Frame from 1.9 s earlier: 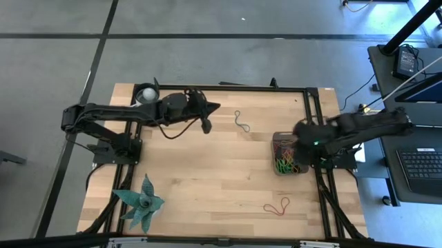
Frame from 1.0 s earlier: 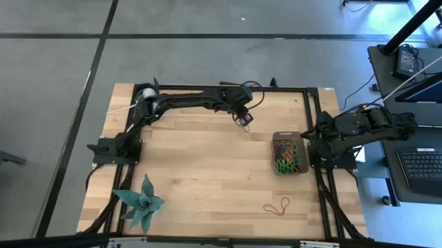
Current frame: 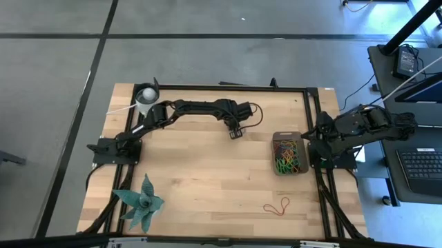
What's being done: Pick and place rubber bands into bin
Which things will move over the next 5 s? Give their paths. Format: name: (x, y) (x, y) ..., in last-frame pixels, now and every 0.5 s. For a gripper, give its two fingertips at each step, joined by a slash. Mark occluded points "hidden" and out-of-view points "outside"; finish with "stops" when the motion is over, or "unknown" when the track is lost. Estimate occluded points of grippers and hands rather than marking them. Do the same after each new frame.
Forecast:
blue rubber band: hidden hidden hidden (267, 127) (267, 129) (269, 131) (277, 132) (286, 134) (293, 135) hidden hidden
robot's left gripper: (231, 128)/(232, 131) (238, 124)/(238, 124) (249, 112)/(249, 112) (262, 124)/(262, 125) (265, 131)/(265, 131) (265, 128)/(265, 129) (263, 122)/(266, 125) (260, 112)/(265, 114) (256, 106)/(261, 109) (245, 101)/(249, 104) (228, 108)/(231, 113)
robot's right gripper: (301, 138)/(301, 137) (301, 138)/(301, 137) (285, 136)/(285, 134) (269, 130)/(271, 120) (261, 133)/(262, 126) (262, 130)/(262, 129) (267, 127)/(267, 127) (281, 128)/(282, 128) (294, 133)/(294, 133) (294, 145)/(294, 145) (291, 149)/(294, 147)

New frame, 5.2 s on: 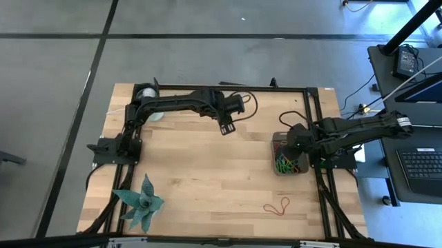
robot's left gripper: (224, 110)/(227, 116) (224, 117)/(226, 123) (224, 130)/(225, 136) (210, 133)/(210, 133) (205, 131)/(205, 131) stops
robot's right gripper: (291, 152)/(296, 150) (285, 163)/(293, 161) (279, 173)/(281, 172) (276, 204)/(277, 202) (271, 213)/(272, 210) (270, 212)/(272, 208) (273, 207)/(273, 206) (274, 208)/(275, 206) (272, 209)/(273, 206) (275, 207)/(275, 207) (275, 207)/(276, 206)

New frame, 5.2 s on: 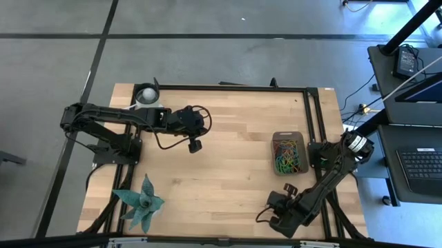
red rubber band: hidden hidden hidden (286, 185) (279, 157) (277, 159) (276, 159) (276, 149) (278, 149) hidden hidden
robot's right gripper: (274, 208)/(275, 205) (276, 205)/(277, 204) (278, 204)/(278, 204) (285, 177)/(285, 177) (290, 146)/(290, 146) (289, 150)/(289, 149) (276, 164)/(278, 160) (273, 165)/(274, 160) (277, 164)/(278, 159) (276, 165)/(277, 161) (278, 162)/(278, 162)

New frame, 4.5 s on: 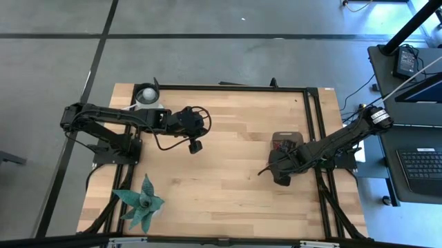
robot's left gripper: (207, 131)/(207, 131) (207, 131)/(207, 131) (207, 133)/(207, 133) (207, 133)/(207, 133) (207, 132)/(207, 133) (212, 127)/(212, 127) (219, 122)/(219, 122) (219, 125)/(219, 125) (220, 130)/(220, 130) (220, 134)/(220, 135) (208, 136)/(208, 136)
robot's right gripper: (276, 165)/(277, 161) (278, 162)/(278, 162) (293, 145)/(293, 145) (295, 144)/(295, 144) (293, 147)/(295, 144) (290, 144)/(290, 144) (277, 142)/(277, 142) (280, 139)/(280, 139) (276, 144)/(276, 144) stops

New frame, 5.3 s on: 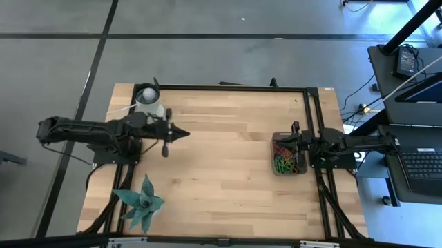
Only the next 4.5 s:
robot's left gripper: (192, 134)/(192, 134) (176, 126)/(176, 128) (172, 131)/(172, 136) (176, 135)/(176, 139) stops

